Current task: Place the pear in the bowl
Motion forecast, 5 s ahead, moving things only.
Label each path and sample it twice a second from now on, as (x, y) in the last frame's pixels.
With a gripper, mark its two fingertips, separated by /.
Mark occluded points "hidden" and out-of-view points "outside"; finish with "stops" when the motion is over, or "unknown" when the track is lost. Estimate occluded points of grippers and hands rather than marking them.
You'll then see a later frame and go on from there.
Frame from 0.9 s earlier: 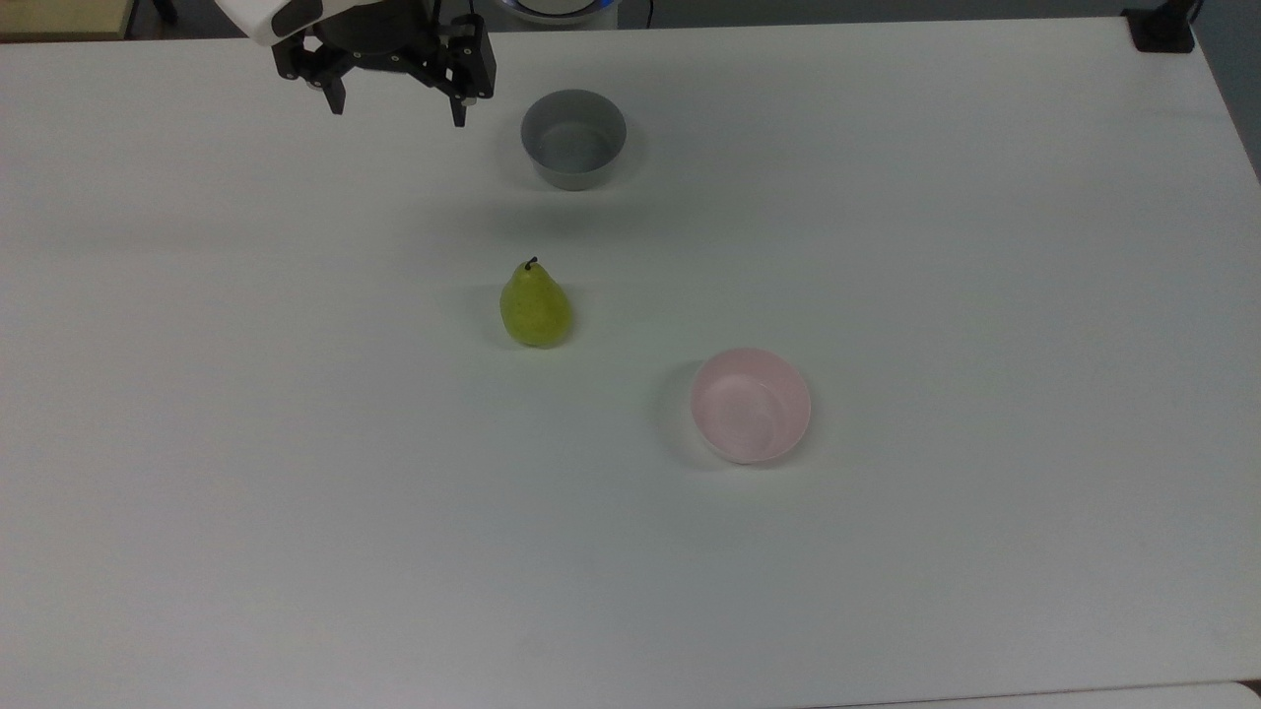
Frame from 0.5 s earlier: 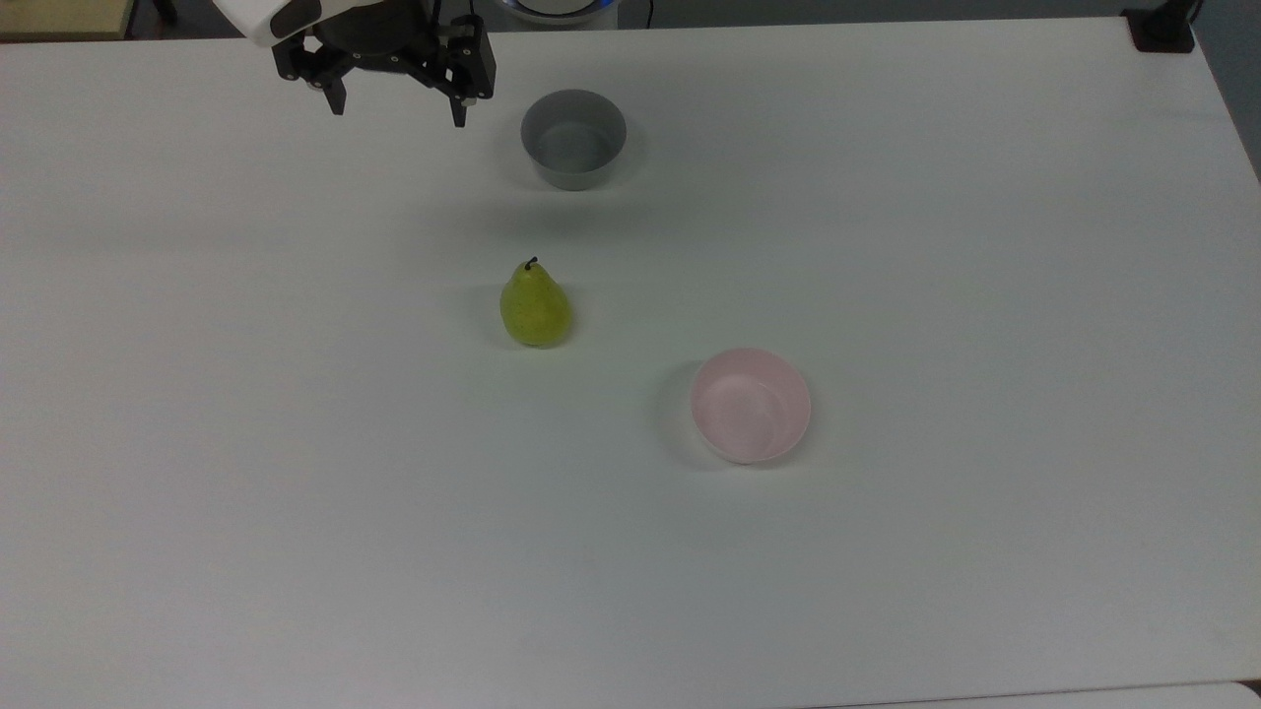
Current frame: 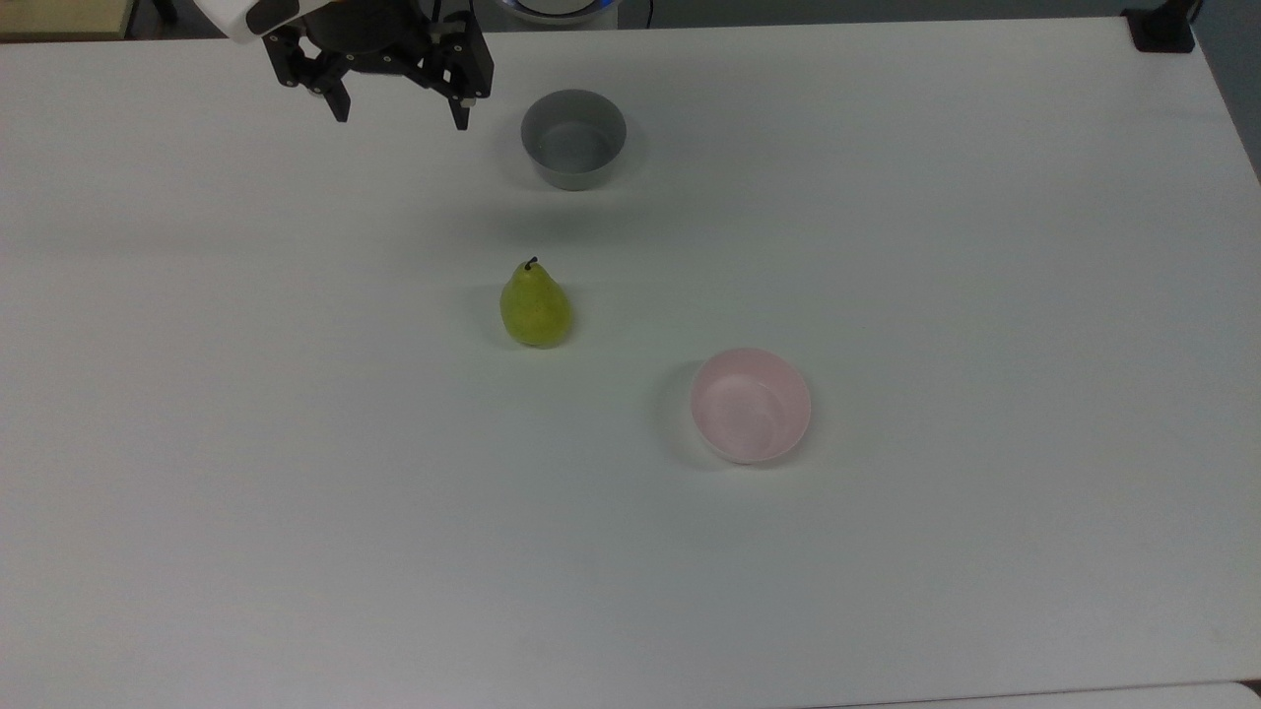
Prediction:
green pear: (536, 305) (536, 305) (536, 305) (536, 305) (536, 305) (527, 307) (501, 230) (537, 244) (647, 320) (722, 354) (759, 378)
gripper: (352, 114)/(459, 121) (410, 168)/(513, 165) (429, 240)/(523, 236) (472, 290)/(557, 281) (481, 301)/(562, 291) (492, 301)/(552, 295) (466, 228)/(536, 225) (489, 231)/(561, 229) (620, 329)/(690, 328) (702, 346)/(773, 345) (724, 377)/(788, 376)

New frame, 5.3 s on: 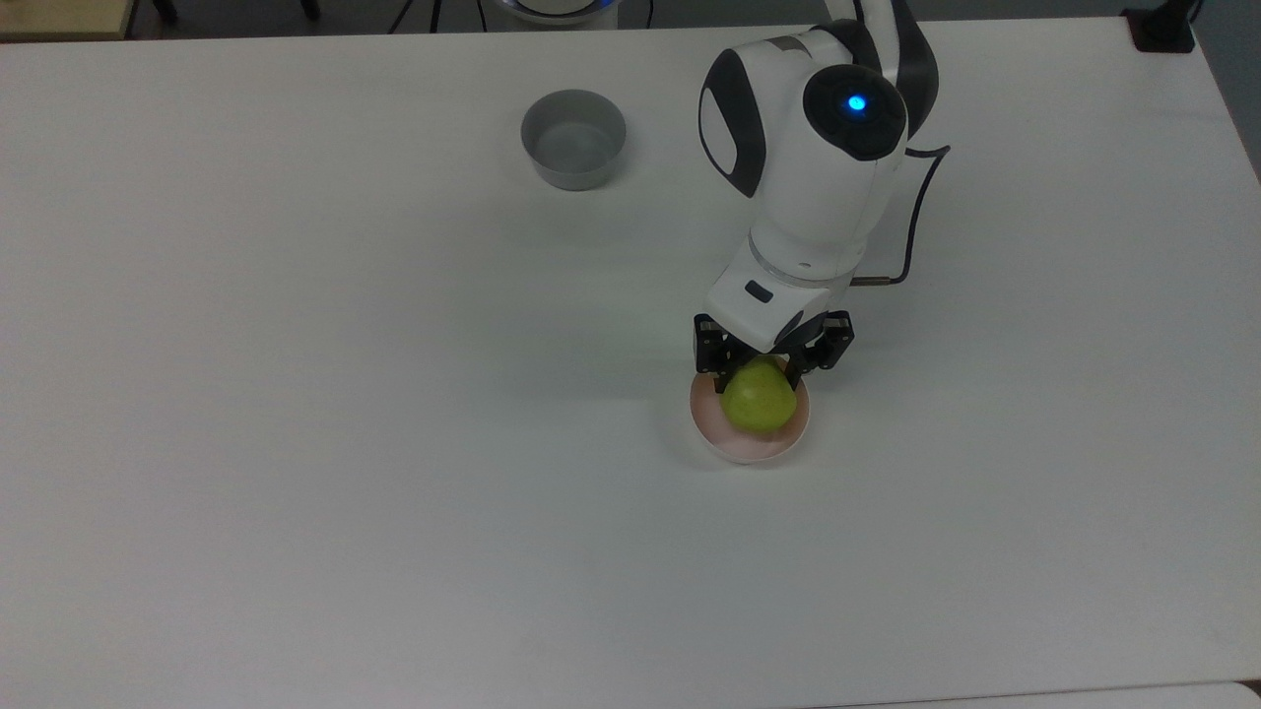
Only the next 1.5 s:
green pear: (759, 388) (758, 403) (757, 417) (757, 416)
gripper: (727, 385)/(790, 384) (718, 383)/(804, 382) (715, 373)/(808, 373) (613, 220)/(715, 226)

